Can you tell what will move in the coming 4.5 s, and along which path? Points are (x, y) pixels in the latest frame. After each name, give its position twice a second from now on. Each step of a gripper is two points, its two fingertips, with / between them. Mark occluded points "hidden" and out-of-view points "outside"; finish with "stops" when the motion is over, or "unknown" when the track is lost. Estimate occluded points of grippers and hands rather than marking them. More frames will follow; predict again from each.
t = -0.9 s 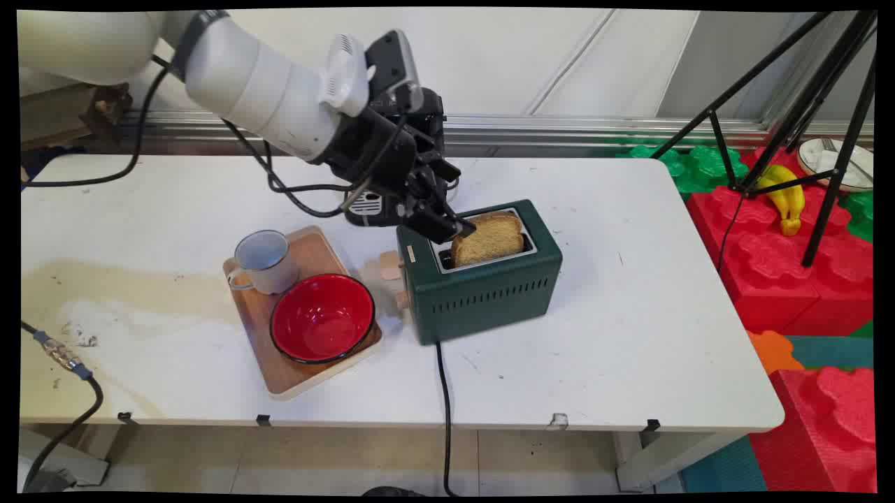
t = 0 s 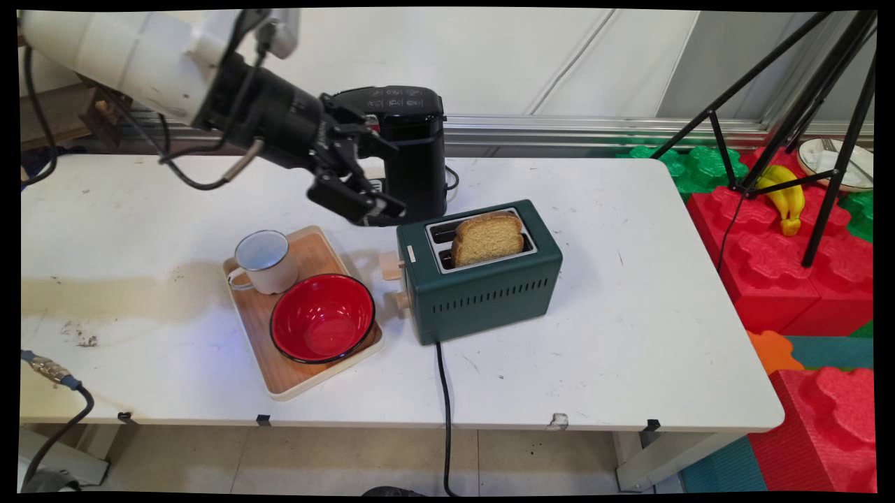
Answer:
slice of bread: (488, 243) (488, 243) (488, 243) (488, 243) (488, 243) (488, 243) (488, 245) (488, 251) (488, 258) (487, 261)
beige toaster lever: (390, 265) (390, 265) (390, 265) (390, 265) (390, 265) (390, 266) (392, 270) (393, 280) (394, 286) (394, 289)
black robot gripper: (403, 212)/(396, 149) (378, 232)/(374, 174) (353, 252)/(352, 198) (356, 255)/(356, 231) (363, 254)/(366, 247) (378, 257)/(381, 250) (389, 262)/(393, 255) (394, 273)/(398, 266) (395, 281)/(400, 274) (394, 284)/(399, 277)

